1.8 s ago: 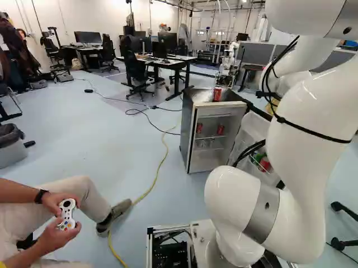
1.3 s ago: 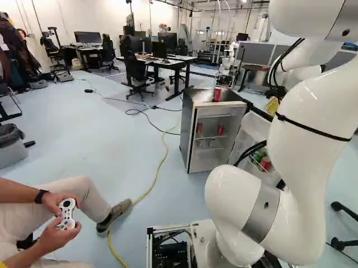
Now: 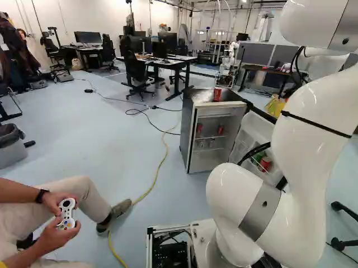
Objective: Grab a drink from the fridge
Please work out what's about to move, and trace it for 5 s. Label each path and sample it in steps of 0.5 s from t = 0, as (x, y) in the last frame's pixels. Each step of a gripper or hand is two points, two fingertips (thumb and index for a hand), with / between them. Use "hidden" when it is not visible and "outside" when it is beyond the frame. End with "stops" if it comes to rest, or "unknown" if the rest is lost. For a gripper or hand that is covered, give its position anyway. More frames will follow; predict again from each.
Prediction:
robot's right gripper: (287, 103)/(314, 115) (287, 112)/(313, 126) (285, 117)/(309, 131) (282, 120)/(304, 135) (285, 121)/(306, 136) (284, 125)/(305, 140) (284, 126)/(304, 141) (286, 126)/(306, 141) (287, 126)/(308, 142) (288, 128)/(310, 144) (287, 131)/(309, 147)

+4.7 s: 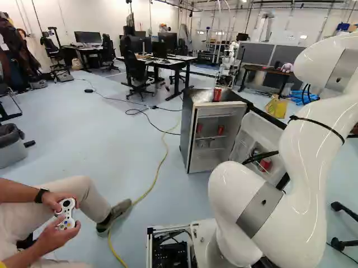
black mini fridge door: (262, 150) (260, 150) (258, 151) (255, 152) (250, 153) (245, 154) (239, 155) (234, 155) (230, 155) (226, 154) (225, 153)
robot's right gripper: (288, 129)/(310, 146) (285, 131)/(307, 148) (281, 132)/(303, 150) (275, 134)/(298, 151) (269, 134)/(292, 152) (262, 135)/(284, 152) (254, 136)/(277, 153) (246, 137)/(269, 153) (238, 137)/(261, 153) (230, 137)/(254, 152) (225, 136)/(248, 150)

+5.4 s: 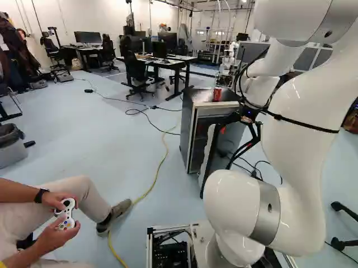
black mini fridge door: (223, 152) (222, 151) (222, 150) (221, 149) (220, 147) (220, 146) (219, 144) (219, 143) (218, 142) stops
robot's right gripper: (223, 135)/(246, 148) (220, 133)/(242, 145) (217, 130)/(239, 142) (215, 128)/(237, 139) (214, 125)/(234, 135) (212, 123)/(232, 132) (210, 120)/(230, 129) (209, 119)/(228, 127) (208, 117)/(227, 125) (207, 116)/(226, 124) (207, 115)/(225, 123)

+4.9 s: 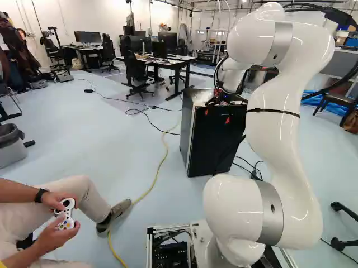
robot's right gripper: (207, 115)/(225, 123) (207, 115)/(225, 123) (206, 115)/(225, 123) (208, 118)/(227, 126) (214, 117)/(233, 125) (218, 113)/(238, 119) (219, 108)/(240, 112) (217, 101)/(238, 103) (213, 95)/(234, 95) (208, 90)/(228, 88) (203, 87)/(222, 84)

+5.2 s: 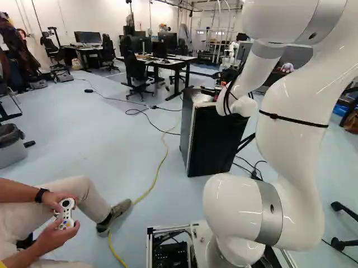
human hand on the left: (62, 212)/(76, 208) (62, 211)/(77, 208) (63, 210)/(77, 207) (64, 210)/(78, 207) (64, 209)/(78, 207) (63, 210)/(78, 207) (63, 210)/(78, 207) (63, 210)/(78, 207) (61, 213)/(76, 210) (56, 225)/(66, 225) (51, 238)/(57, 239)
human hand on the right: (62, 220)/(77, 221) (62, 219)/(77, 221) (63, 218)/(77, 221) (63, 218)/(77, 221) (64, 219)/(77, 220) (63, 226)/(77, 221) (63, 223)/(77, 222) (65, 222)/(77, 222) (67, 225)/(75, 225) (56, 240)/(63, 240) (46, 255)/(51, 255)
robot's right gripper: (201, 86)/(220, 83) (207, 94)/(226, 93) (207, 96)/(225, 96) (209, 95)/(227, 95) (208, 93)/(225, 93) (208, 92)/(223, 92) (212, 92)/(218, 92) (213, 88)/(219, 87) (214, 83)/(220, 83) (213, 83)/(220, 83) (210, 83)/(217, 83)

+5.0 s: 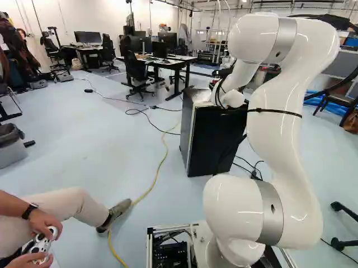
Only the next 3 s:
red soda can: (215, 88) (211, 89) (205, 92) (200, 99) (198, 108) (198, 115) (199, 121)
human hand on the left: (51, 238)/(57, 239) (43, 233)/(48, 235) (37, 228)/(41, 231) (46, 227)/(52, 229) (66, 228)/(71, 229) (81, 226)/(87, 227) (90, 224)/(97, 224)
human hand on the right: (46, 255)/(51, 255) (37, 249)/(44, 250) (31, 243)/(38, 244) (39, 243)/(48, 243) (57, 244)/(66, 244) (72, 241)/(80, 243) (82, 239)/(89, 242)
robot's right gripper: (210, 83)/(217, 83) (206, 85)/(213, 85) (201, 89)/(208, 89) (196, 97)/(204, 97) (193, 107)/(202, 107) (192, 115)/(201, 115) (192, 119)/(201, 119)

